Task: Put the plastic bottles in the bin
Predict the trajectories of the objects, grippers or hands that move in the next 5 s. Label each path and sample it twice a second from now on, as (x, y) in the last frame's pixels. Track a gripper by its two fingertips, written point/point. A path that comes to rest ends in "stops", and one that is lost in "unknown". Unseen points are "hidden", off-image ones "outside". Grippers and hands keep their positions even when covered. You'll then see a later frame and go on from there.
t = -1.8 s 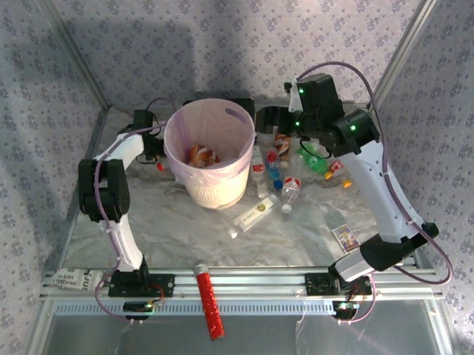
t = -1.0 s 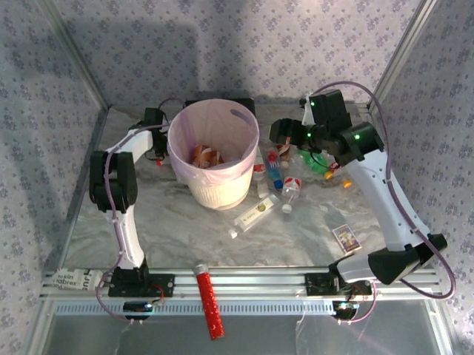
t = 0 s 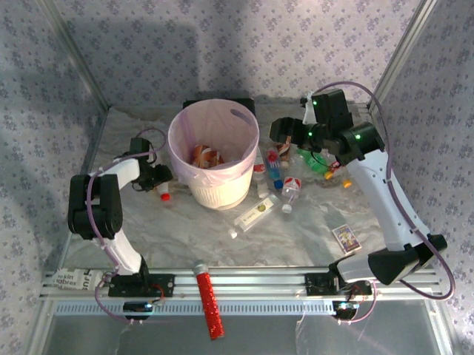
clear bottle with red cap: (161, 180) (150, 158) (179, 115) (213, 124) (223, 152) stops
clear bottle with cream label: (255, 214) (255, 214) (255, 214) (255, 214) (255, 214) (255, 214) (255, 214) (256, 216) (261, 219) (268, 203) (257, 159)
robot's left gripper: (157, 185)/(169, 179) (150, 170)/(158, 166) (171, 118)/(181, 118) (207, 136)/(218, 139) (197, 135)/(217, 141) (159, 132)/(181, 133) (161, 139)/(183, 139) stops
robot's right gripper: (274, 132)/(296, 138) (260, 132)/(282, 134) (264, 124)/(286, 127) (278, 127)/(300, 131) (284, 130)/(306, 135) (274, 174)/(295, 181) (261, 195)/(282, 206) (259, 200)/(280, 211) (264, 204)/(279, 213) (277, 183)/(290, 190) (310, 125)/(323, 133)

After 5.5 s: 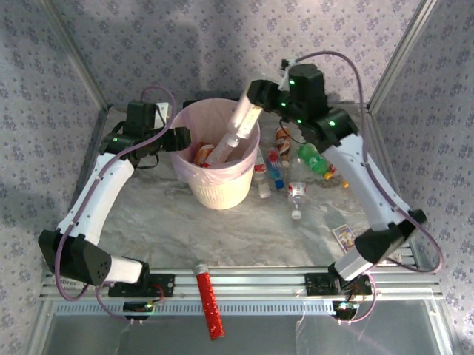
clear bottle with cream label: (246, 115) (217, 137) (193, 155) stops
round water bottle with red label and white cap: (296, 189) (296, 189) (296, 189) (296, 189) (296, 189) (296, 189) (296, 188) (297, 185) (295, 163) (263, 114) (218, 123)
robot's right gripper: (252, 88)/(265, 93) (203, 120)/(218, 121) (197, 129)/(221, 129) (229, 109)/(256, 108) (289, 142)/(314, 149) (286, 171)/(310, 177) (286, 180)/(307, 185) (289, 178)/(305, 182) (292, 153)/(307, 157) (267, 104)/(284, 105) (209, 117)/(224, 115)

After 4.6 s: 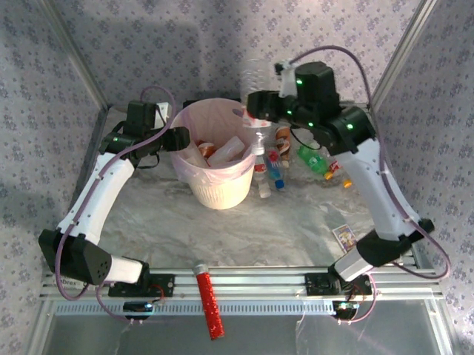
round water bottle with red label and white cap: (256, 104) (217, 129) (211, 150) stops
square bottle with red and white label: (260, 171) (260, 171) (260, 171) (260, 171) (260, 171) (260, 171) (260, 171) (260, 171) (265, 161) (284, 106) (224, 97)
robot's right gripper: (250, 101)/(267, 100) (207, 124)/(223, 122) (200, 137)/(222, 133) (217, 117)/(242, 113) (281, 129)/(304, 134) (264, 178)/(280, 182) (258, 187)/(273, 190) (258, 189)/(269, 191) (264, 182)/(274, 183) (281, 140)/(292, 141) (231, 132)/(242, 130)

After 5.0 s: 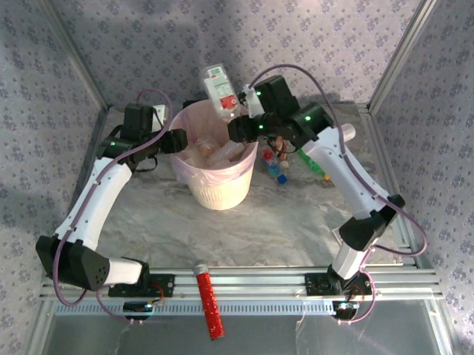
square bottle with red and white label: (224, 97) (220, 129) (224, 140) (228, 143) (228, 143) (228, 143) (228, 143) (228, 143) (228, 143) (225, 144) (215, 150)
blue bottle with blue cap: (273, 164) (273, 164) (273, 164) (273, 164) (271, 165) (266, 166) (268, 164) (276, 144) (256, 105) (233, 120) (224, 133)
robot's right gripper: (231, 132)/(242, 130) (224, 145)/(238, 141) (229, 142)/(247, 137) (270, 129)/(290, 129) (275, 153)/(295, 155) (261, 166)/(280, 165) (263, 169)/(276, 169) (270, 149)/(283, 150) (259, 113)/(274, 112) (220, 133)/(234, 129) (219, 143)/(235, 137)

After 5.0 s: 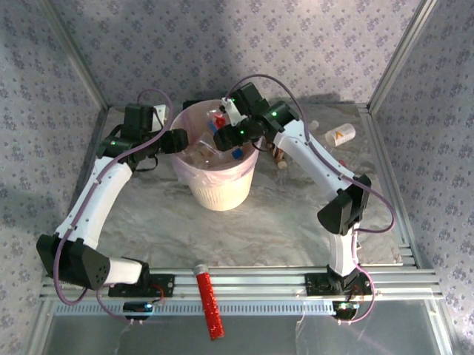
blue bottle with blue cap: (224, 133) (238, 151) (238, 151) (238, 151) (238, 151) (238, 151) (238, 151) (238, 151) (239, 152) (240, 152) (243, 152)
brown coffee bottle: (276, 147) (276, 147) (276, 147) (276, 147) (276, 147) (277, 145) (282, 134) (282, 99) (240, 124) (207, 144) (210, 148)
robot's left gripper: (168, 141)/(185, 139) (168, 141)/(185, 139) (168, 140)/(185, 138) (168, 140)/(185, 138) (168, 141)/(185, 138) (168, 141)/(185, 138) (168, 141)/(185, 138) (168, 141)/(185, 138) (163, 134)/(182, 132) (145, 127)/(164, 124) (156, 137)/(173, 133)
robot's right gripper: (219, 144)/(235, 137) (219, 145)/(239, 137) (267, 116)/(289, 115) (276, 135)/(297, 138) (267, 153)/(286, 154) (271, 156)/(284, 158) (279, 143)/(288, 145) (276, 116)/(288, 116) (218, 135)/(230, 131) (205, 151)/(222, 142) (202, 151)/(213, 146)

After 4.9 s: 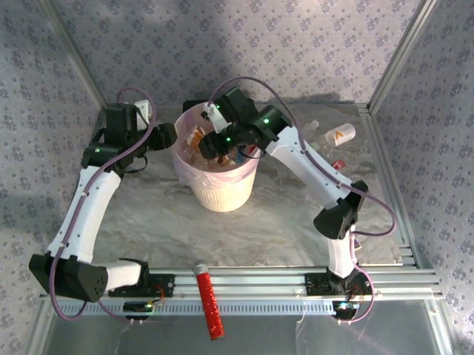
square bottle with red and white label: (213, 154) hidden (231, 146) (233, 141) stops
green bottle with yellow cap: hidden (314, 160) hidden (314, 160) (314, 160) (313, 160) (307, 160) (304, 149) (254, 127) (220, 121) (219, 137)
robot's left gripper: (155, 135)/(172, 131) (156, 136)/(173, 132) (157, 137)/(174, 133) (160, 138)/(177, 134) (163, 139)/(179, 135) (163, 139)/(179, 135) (163, 138)/(179, 135) (163, 138)/(180, 135) stops
robot's right gripper: (204, 151)/(216, 145) (200, 155)/(210, 151) (211, 133)/(227, 127) (287, 119)/(309, 120) (301, 150)/(324, 151) (305, 163)/(325, 165) (299, 167)/(316, 169) (296, 157)/(313, 159) (263, 107)/(282, 104) (212, 139)/(229, 132) (211, 141)/(232, 131)

